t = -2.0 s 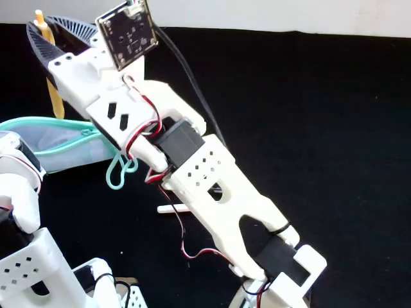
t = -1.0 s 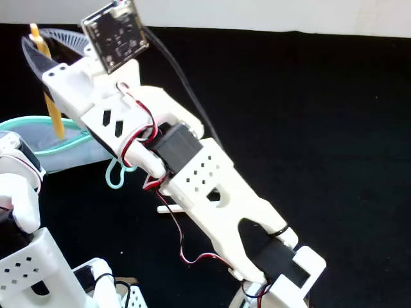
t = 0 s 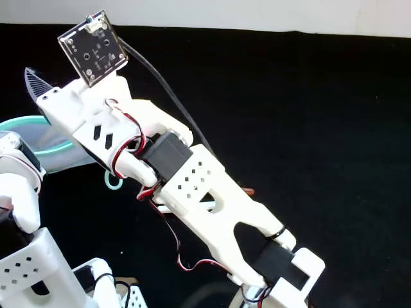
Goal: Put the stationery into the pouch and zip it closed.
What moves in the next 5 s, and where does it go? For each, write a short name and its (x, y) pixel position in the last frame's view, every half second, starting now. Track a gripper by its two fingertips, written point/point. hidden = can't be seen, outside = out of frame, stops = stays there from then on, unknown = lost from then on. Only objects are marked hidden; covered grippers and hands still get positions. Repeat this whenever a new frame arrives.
black marker with brown caps: (211, 190) (211, 190) (211, 190) (211, 190) (211, 190) (211, 190) (210, 191) (208, 196) (206, 193) (204, 176) (187, 123)
white pen: (202, 207) (202, 207) (202, 207) (202, 207) (202, 207) (202, 207) (201, 208) (200, 212) (200, 216) stops
right gripper: (26, 68)/(72, 49) (115, 39)/(158, 35) (199, 79)/(233, 77) (216, 123)/(245, 117) (214, 157)/(230, 139) (199, 190)/(208, 169) (195, 202)/(202, 183) (193, 200)/(198, 188) (191, 190)/(195, 182) (189, 167)/(196, 161) (173, 109)/(181, 104)

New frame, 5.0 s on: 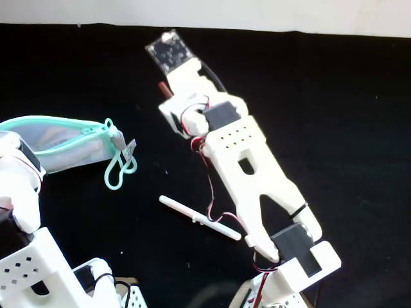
black marker with brown caps: (187, 123) (166, 95) (128, 73) (86, 78) (44, 83) (36, 93) (43, 108) hidden hidden hidden hidden
right gripper: (173, 109)/(181, 104) (147, 76)/(157, 70) (107, 41)/(123, 37) (63, 47)/(80, 42) (20, 53)/(37, 48) (13, 66)/(29, 61) (26, 88)/(42, 82) (39, 97)/(61, 90) (51, 103)/(81, 94) (129, 97)/(160, 88) (174, 123)/(200, 110)

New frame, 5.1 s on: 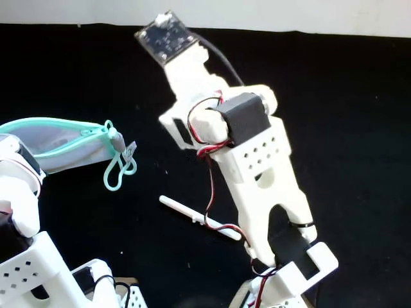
right gripper: (182, 130)/(206, 116) (194, 171)/(210, 156) (193, 198)/(208, 184) (187, 210)/(201, 196) (180, 217)/(194, 204) (177, 218)/(190, 205) (177, 211)/(189, 199) (171, 212)/(184, 200) (171, 214)/(183, 202) (172, 216)/(184, 205) (174, 215)/(183, 206)

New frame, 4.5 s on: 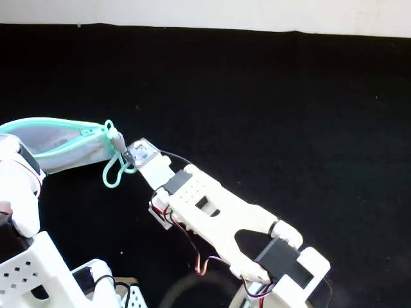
white pen: (196, 223) (196, 223) (196, 224) (196, 219) (187, 183) (177, 148) (160, 100) (114, 76) (67, 63) (42, 78) (42, 95)
right gripper: (172, 216)/(184, 205) (174, 215)/(183, 206) (176, 214)/(182, 208) (177, 207)/(183, 201) (171, 167)/(179, 163) (165, 128)/(175, 124) (147, 79)/(160, 74) (96, 53)/(115, 48) (46, 42)/(66, 35) (19, 58)/(37, 51) (23, 80)/(40, 73)

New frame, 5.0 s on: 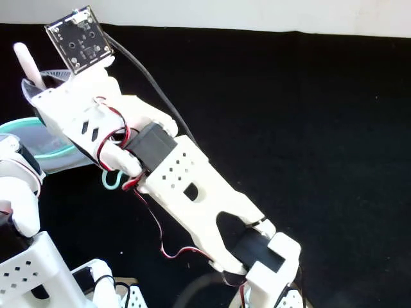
right gripper: (23, 80)/(40, 73) (36, 115)/(52, 102) (43, 137)/(62, 121) (44, 115)/(74, 103) (90, 130)/(116, 117) (106, 153)/(128, 139) (110, 163)/(130, 150) (117, 167)/(132, 156) (126, 164)/(133, 159) (137, 153)/(144, 148) (151, 135)/(159, 129)

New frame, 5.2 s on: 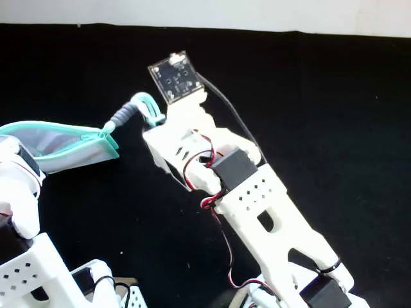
mesh pouch with teal zipper: (57, 147) (57, 147) (68, 133) (95, 138) (121, 142) (148, 147) (147, 147) (146, 148) (149, 146) (154, 146) (160, 148)
left gripper: (3, 139)/(7, 138) (3, 139)/(7, 138) (8, 114)/(15, 113) (38, 98)/(45, 97) (68, 82)/(76, 82) (98, 66)/(106, 66) (78, 95)/(87, 95) (62, 109)/(68, 109) (86, 114)/(91, 114) (112, 115)/(120, 116) (132, 117)/(143, 119)
right gripper: (149, 126)/(159, 121) (108, 133)/(123, 124) (130, 141)/(145, 129) (138, 125)/(153, 115) (146, 110)/(161, 101) (154, 95)/(169, 87) (155, 95)/(169, 86) (155, 95)/(170, 86) (155, 95)/(170, 86) (144, 104)/(158, 94) (130, 113)/(145, 104)

